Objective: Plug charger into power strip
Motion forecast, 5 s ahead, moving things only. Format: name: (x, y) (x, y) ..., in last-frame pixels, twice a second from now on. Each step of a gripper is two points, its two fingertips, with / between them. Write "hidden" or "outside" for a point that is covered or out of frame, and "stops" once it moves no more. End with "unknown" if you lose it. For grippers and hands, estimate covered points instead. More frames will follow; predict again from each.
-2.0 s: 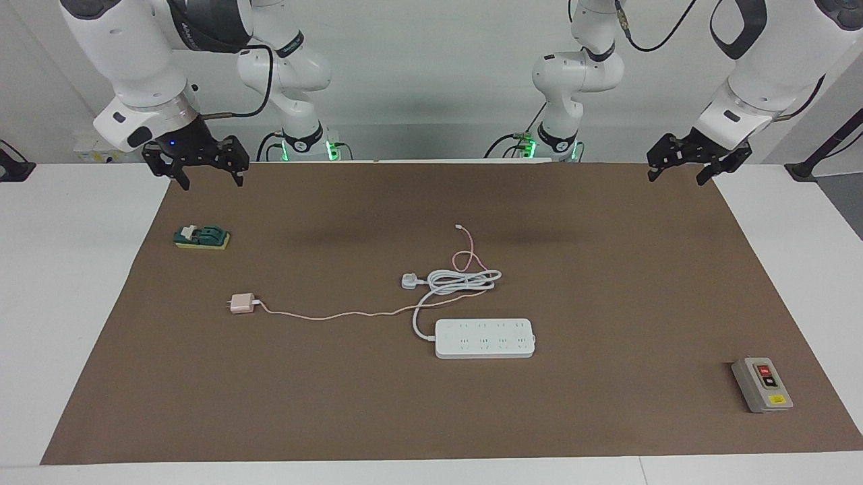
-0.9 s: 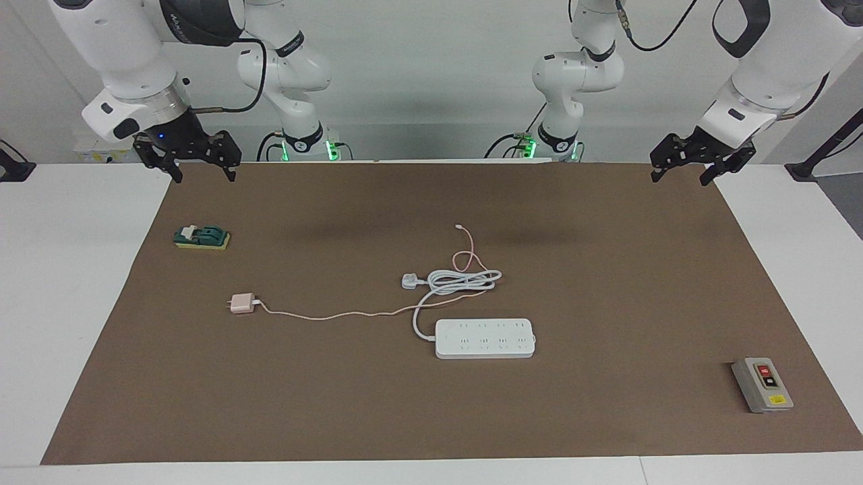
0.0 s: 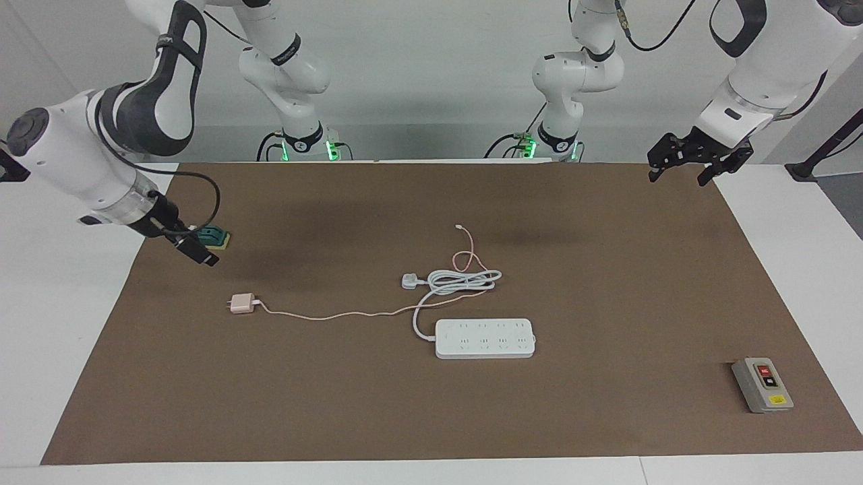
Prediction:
pink charger with cable: (241, 303) (241, 303) (241, 303) (241, 303) (241, 303) (243, 303) (251, 299) (295, 285) (380, 259) (447, 239) (488, 228)
robot's left gripper: (654, 177)/(700, 180) (654, 177)/(700, 180) (655, 178)/(701, 181) (657, 178)/(702, 181) (657, 178)/(702, 181) (656, 178)/(702, 181) (655, 180)/(700, 183) (646, 181)/(678, 196) (609, 205)/(620, 225) (583, 219)/(583, 240) (550, 212)/(548, 231)
robot's right gripper: (197, 243)/(215, 266) (225, 274)/(230, 304) (238, 281)/(239, 314) (236, 288)/(235, 320) (239, 291)/(240, 321) (241, 299)/(243, 315) (253, 294)/(256, 310) (315, 273)/(319, 291) (403, 242)/(409, 260) (457, 230)/(462, 248) (484, 224)/(488, 242)

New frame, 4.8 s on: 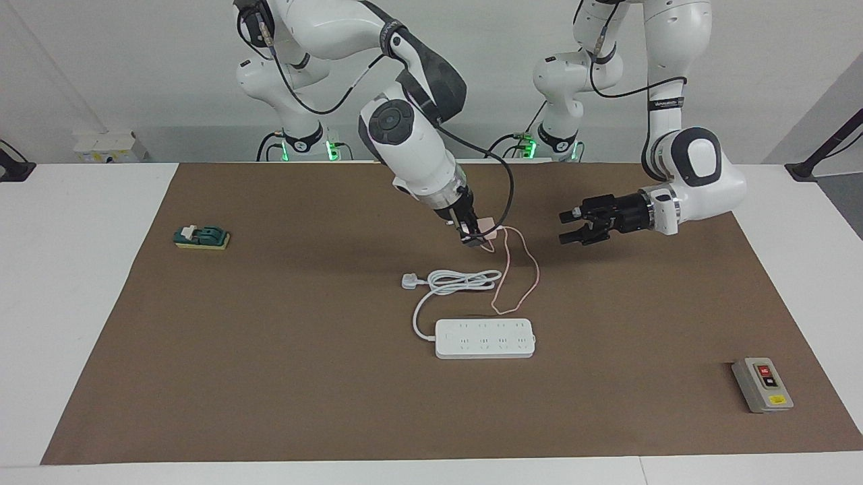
pink charger with cable: (485, 228) (492, 228) (498, 228) (498, 228) (498, 228) (498, 228) (498, 230) (501, 231) (512, 236) (520, 238) (563, 262)
robot's left gripper: (563, 219)/(562, 239) (523, 202)/(520, 225) (504, 202)/(504, 227) (503, 208)/(501, 234) (502, 210)/(501, 235) (493, 215)/(493, 230) (493, 221)/(493, 229) (494, 221)/(493, 229) (503, 224)/(503, 233) (536, 233)/(536, 242) (574, 254)/(578, 263)
robot's right gripper: (475, 225)/(480, 242) (489, 225)/(493, 242) (491, 224)/(494, 241) (490, 224)/(494, 242) (490, 225)/(493, 242) (490, 225)/(493, 242) (488, 226)/(492, 243) (489, 226)/(492, 243) (483, 216)/(490, 251) (445, 230)/(450, 267) (371, 235)/(386, 269)

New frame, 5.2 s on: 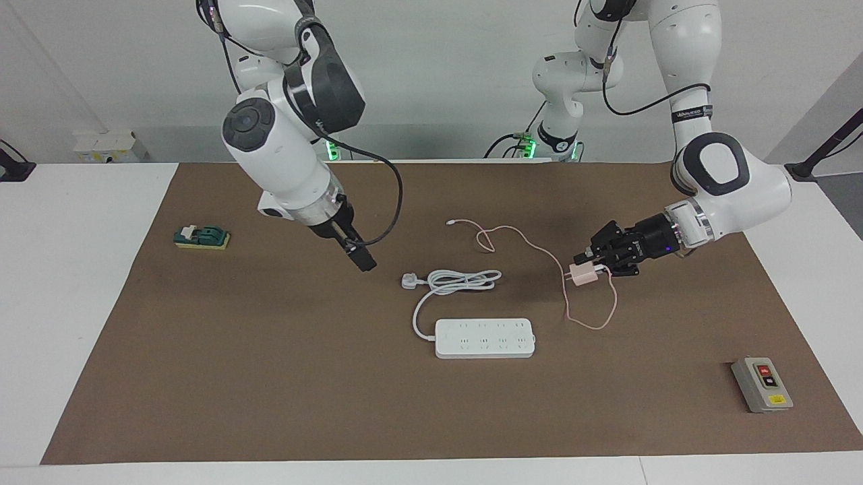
pink charger with cable: (584, 273) (579, 291) (570, 308) (545, 318) (531, 321) (529, 325) (526, 325) (525, 323) (523, 319) stops
robot's left gripper: (579, 263)/(584, 272) (574, 278)/(583, 289) (574, 298)/(583, 310) (541, 311)/(548, 323) (537, 313)/(542, 325) (535, 319)/(540, 331) (532, 318)/(537, 330) (532, 317)/(536, 328) (530, 313)/(535, 325) stops
robot's right gripper: (348, 235)/(369, 266) (267, 236)/(302, 255) (208, 235)/(258, 236) (192, 206)/(243, 205) (195, 187)/(243, 188) (186, 185)/(235, 186) (188, 178)/(236, 180) stops

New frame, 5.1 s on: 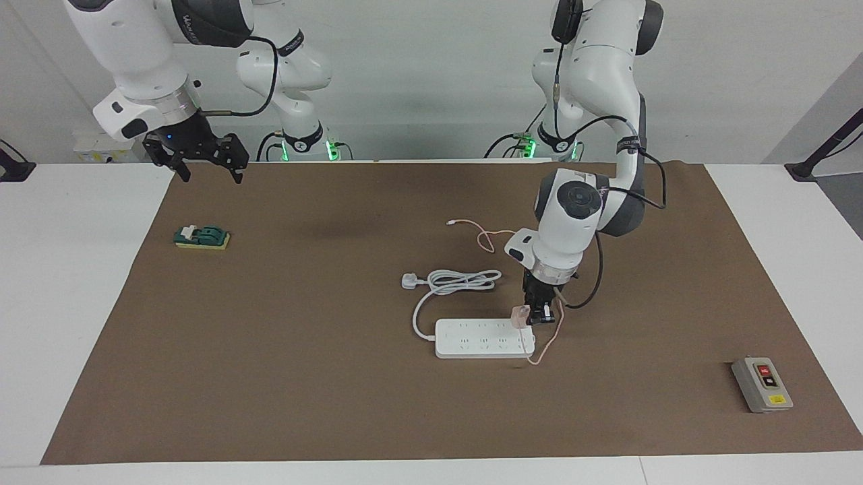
robot's left gripper: (528, 311)/(532, 322) (528, 313)/(531, 325) (529, 313)/(532, 325) (529, 314)/(532, 325) (529, 314)/(530, 326) (528, 314)/(531, 326) (528, 314)/(531, 326) (528, 315)/(530, 327) (527, 314)/(529, 327) (520, 305)/(527, 339) (556, 281)/(579, 318)

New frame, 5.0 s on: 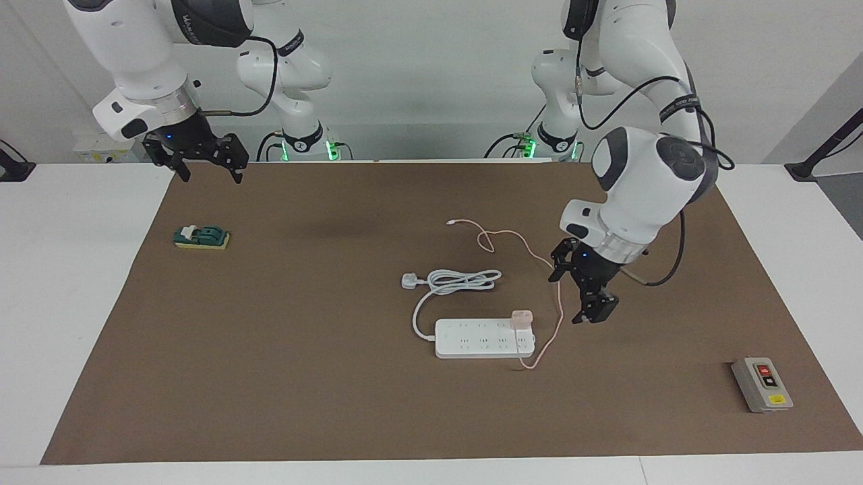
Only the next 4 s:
robot's left gripper: (554, 282)/(576, 320) (586, 220)/(621, 254) (627, 183)/(672, 207) (643, 186)/(693, 193) (665, 184)/(713, 187) (669, 162)/(716, 163) (667, 152)/(713, 153) (663, 165)/(708, 165) (668, 168)/(713, 166)

